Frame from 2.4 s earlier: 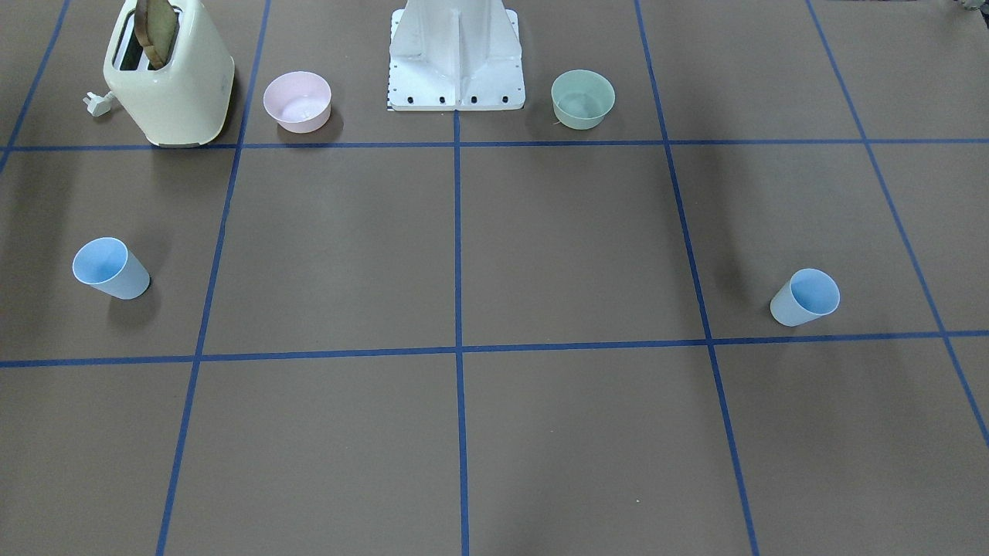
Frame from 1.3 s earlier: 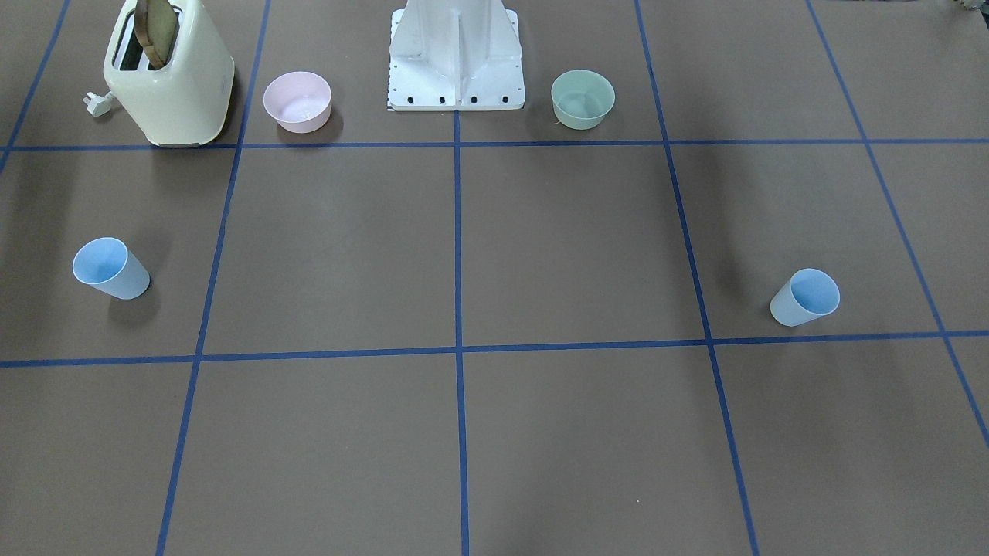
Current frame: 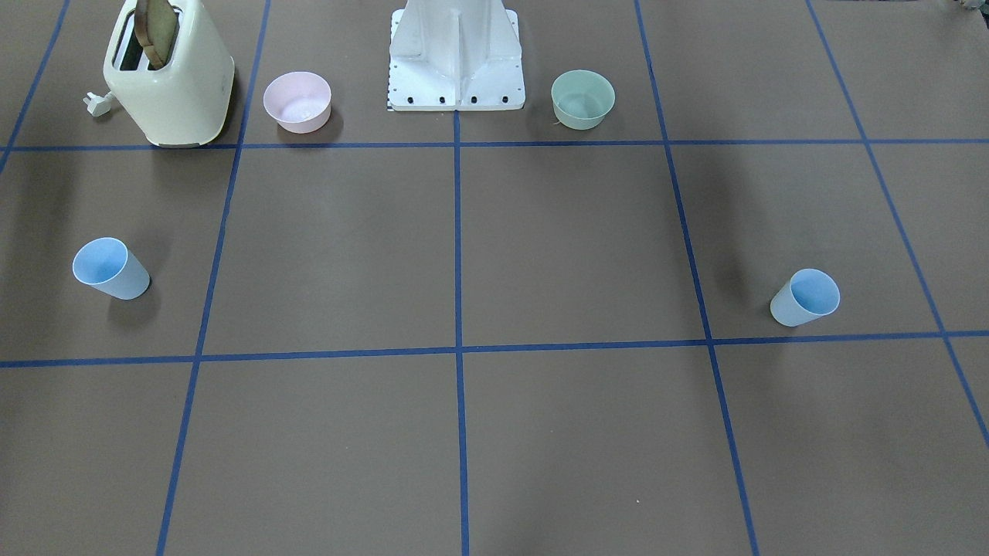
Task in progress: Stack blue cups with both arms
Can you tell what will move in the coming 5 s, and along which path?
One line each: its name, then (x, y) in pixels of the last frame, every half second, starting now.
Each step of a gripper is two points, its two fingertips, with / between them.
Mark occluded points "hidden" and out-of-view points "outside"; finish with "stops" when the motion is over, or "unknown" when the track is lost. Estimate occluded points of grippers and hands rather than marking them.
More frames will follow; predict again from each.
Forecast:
light blue cup: (805, 297) (805, 297) (805, 297) (805, 297) (805, 297) (802, 295) (729, 270) (620, 248) (490, 231) (460, 243) (446, 253)
robot's left gripper: outside outside outside/(942, 269) (902, 292)/(856, 286) (867, 295)/(825, 290) (839, 295)/(824, 293) (788, 270)/(786, 270) (625, 238)/(624, 238) (513, 223)/(511, 223) (478, 240)/(477, 240) (477, 246)/(475, 245)

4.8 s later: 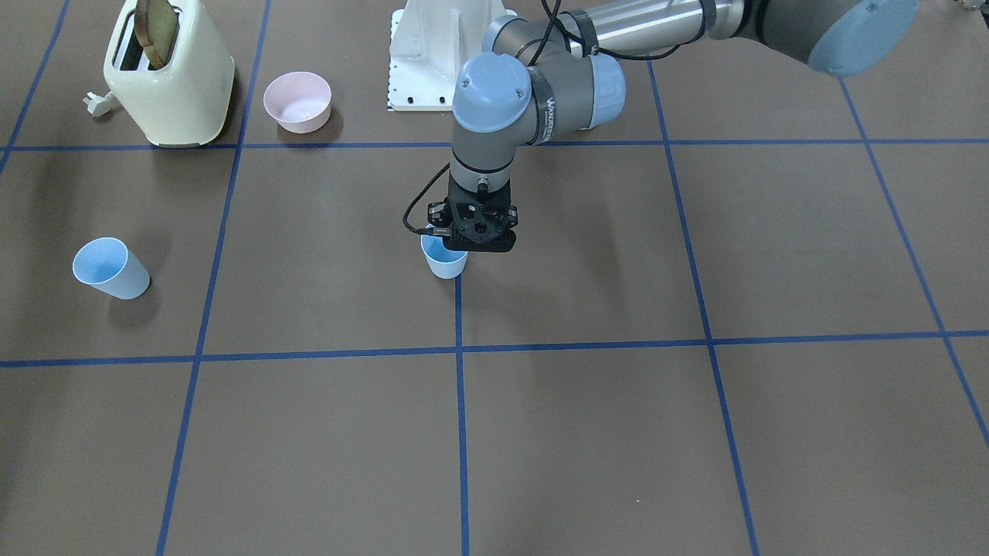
light blue cup: (111, 267) (111, 267) (111, 267) (111, 267) (111, 267) (111, 267) (111, 267) (111, 267) (128, 270) (162, 277) (272, 263)
robot's left gripper: (475, 245)/(474, 245) (483, 245)/(468, 244) (576, 248)/(519, 239) (827, 292)/(758, 275) outside outside outside outside outside outside outside
robot's right gripper: outside outside outside outside (19, 268)/outside (69, 273)/outside (110, 262)/(44, 278) (101, 256)/(50, 268) (87, 264)/(81, 265) (116, 275)/(114, 276) (232, 274)/(230, 275)

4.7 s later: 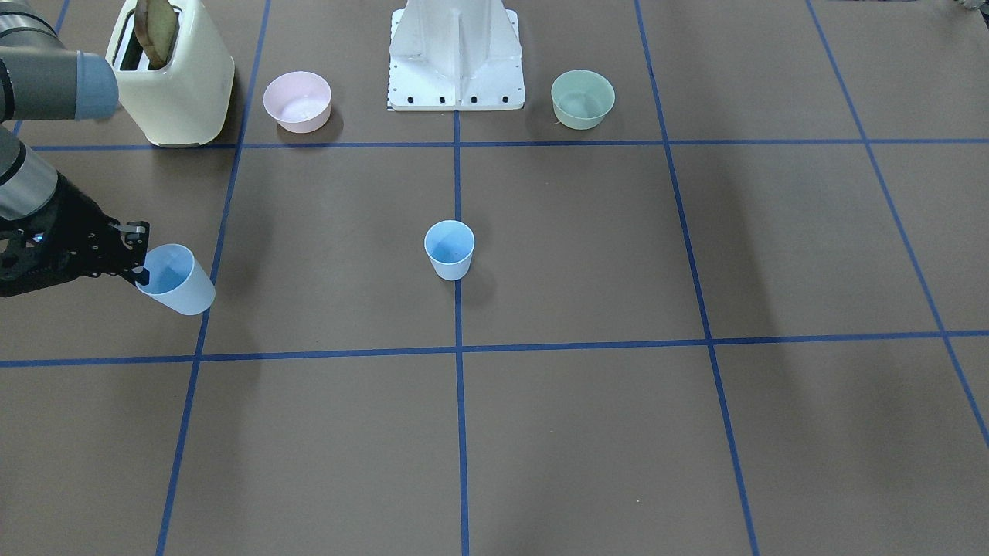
light blue cup: (176, 280) (337, 252) (384, 241) (421, 230) (449, 224) (448, 228) (448, 235) (448, 242) stops
robot's right gripper: (148, 281)/(146, 282) (307, 254)/(304, 255) (419, 222)/(417, 222) (427, 217)/(425, 217) (426, 218)/(424, 218) (424, 225)/(423, 225) (428, 228)/(425, 228) (442, 238)/(410, 239) (359, 277)/(289, 287) (77, 328)/outside outside

